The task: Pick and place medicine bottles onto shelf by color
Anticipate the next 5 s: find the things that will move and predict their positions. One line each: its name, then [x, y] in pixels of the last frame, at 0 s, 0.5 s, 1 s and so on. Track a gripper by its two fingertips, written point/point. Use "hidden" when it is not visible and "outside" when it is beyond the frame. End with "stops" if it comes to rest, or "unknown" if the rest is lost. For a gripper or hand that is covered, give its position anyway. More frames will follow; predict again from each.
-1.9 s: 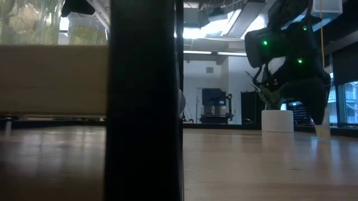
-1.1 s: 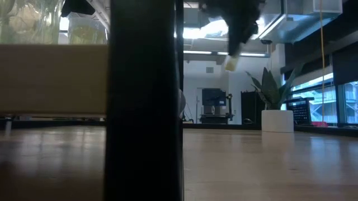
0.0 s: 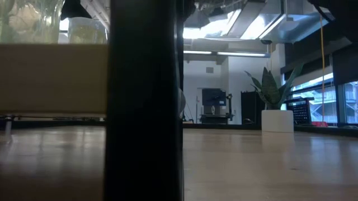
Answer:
robot's left gripper: [93, 22]/[81, 4] [93, 23]/[80, 5] [92, 23]/[80, 6] [92, 24]/[80, 7] [92, 24]/[80, 7] [92, 24]/[80, 7] [92, 24]/[80, 7] [108, 44]/[102, 35] [144, 75]/[146, 74] [163, 96]/[167, 97] [163, 101]/[168, 102]
robot's right gripper: [164, 45]/[163, 47] [172, 86]/[171, 87] [172, 114]/[171, 113] [169, 119]/[168, 118] [170, 120]/[168, 119] [167, 115]/[165, 114] [172, 86]/[170, 87] [189, 8]/[188, 16] outside outside outside

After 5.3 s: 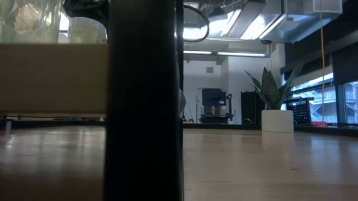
robot's left gripper: [167, 106]/[171, 109] [170, 114]/[174, 117] [174, 111]/[177, 115] [173, 113]/[175, 116] [173, 112]/[174, 114] [149, 78]/[146, 77] [126, 38]/[114, 30] [131, 57]/[119, 52] [132, 64]/[120, 61] [132, 66]/[121, 62] [134, 67]/[119, 61]

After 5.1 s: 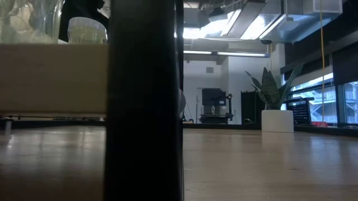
robot's left gripper: [134, 67]/[118, 60] [135, 66]/[118, 60] [135, 60]/[119, 53] [128, 14]/outside outside [119, 1]/outside stops

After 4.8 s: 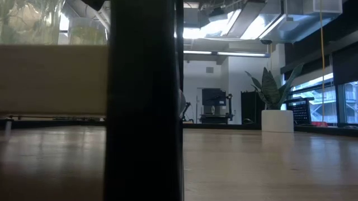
pink medicine bottle: hidden hidden hidden hidden hidden [284, 42] [223, 41] [189, 82] [189, 117] [189, 119] [186, 121]
robot's left gripper: outside outside outside outside [118, 1]/outside [112, 6]/outside [94, 3]/outside [93, 2]/outside [101, 8]/outside [109, 15]/[96, 4] [110, 16]/[97, 5]
robot's right gripper: outside outside outside outside outside [324, 48]/[308, 52] [225, 35]/[222, 40] [190, 79]/[192, 81] [193, 115]/[194, 115] [192, 116]/[193, 115] [188, 115]/[191, 115]

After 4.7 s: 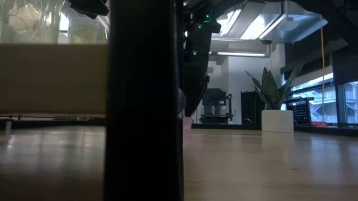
robot's left gripper: [110, 16]/[97, 5] [110, 16]/[97, 5] [109, 17]/[96, 7] [115, 26]/[105, 17] [139, 51]/[135, 46] [150, 56]/[147, 52] [161, 75]/[160, 72] [171, 87]/[172, 87] [174, 90]/[175, 90] [176, 87]/[178, 87] [177, 87]/[179, 87]
robot's right gripper: [189, 115]/[190, 115] [186, 115]/[190, 114] [185, 98]/[189, 99] [202, 62]/[205, 63] [224, 14]/[227, 18] outside outside/[255, 2] [258, 6]/[256, 7] outside/[252, 4] outside/[248, 2] outside

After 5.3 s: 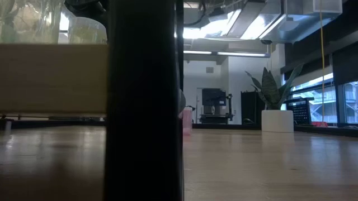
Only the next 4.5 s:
robot's left gripper: [177, 89]/[180, 88] [183, 102]/[188, 102] [186, 112]/[192, 114] [185, 113]/[193, 114] [186, 113]/[191, 114] [188, 113]/[191, 114] [188, 112]/[190, 113] [170, 76]/[171, 75] [124, 44]/[123, 40] [71, 27]/[63, 18]

